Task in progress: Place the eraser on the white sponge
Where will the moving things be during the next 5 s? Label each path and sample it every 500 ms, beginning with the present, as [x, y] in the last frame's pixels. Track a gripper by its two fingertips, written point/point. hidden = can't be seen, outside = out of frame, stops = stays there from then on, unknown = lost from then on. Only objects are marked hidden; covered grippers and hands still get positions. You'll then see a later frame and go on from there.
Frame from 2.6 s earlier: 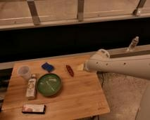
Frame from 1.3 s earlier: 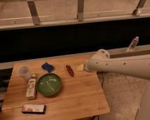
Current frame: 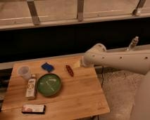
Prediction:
robot's right gripper: [75, 67]/[90, 65] [60, 69]/[73, 61] [52, 77]/[63, 66] [51, 78]/[61, 65] [40, 91]/[48, 74] [32, 103]/[39, 84] [30, 105]/[38, 86] [24, 112]/[31, 93] [20, 119]/[27, 101] outside/[27, 103] [26, 119]/[31, 100]

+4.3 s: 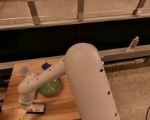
black and white eraser: [34, 109] [34, 109] [34, 109] [34, 109] [33, 106] [30, 98] [36, 86] [42, 76] [43, 76] [45, 71] [46, 65]
robot's right gripper: outside/[26, 103] outside/[29, 101] [27, 118]/[33, 100] [29, 113]/[32, 104] [29, 107]/[30, 106] [26, 99]/[27, 98] [33, 83]/[34, 82] [40, 74]/[40, 73] [40, 74]/[41, 73] [44, 71]/[45, 70] [42, 64]/[43, 63]

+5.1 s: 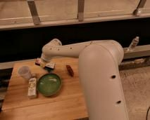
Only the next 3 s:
black and white eraser: [45, 64] [47, 63] [46, 64] [46, 64] [46, 64] [46, 67] [45, 68]
robot's right gripper: [42, 63]/[43, 63] [44, 62]/[44, 61] [44, 63]/[44, 62] [43, 65]/[44, 61] [42, 69]/[45, 58] stops

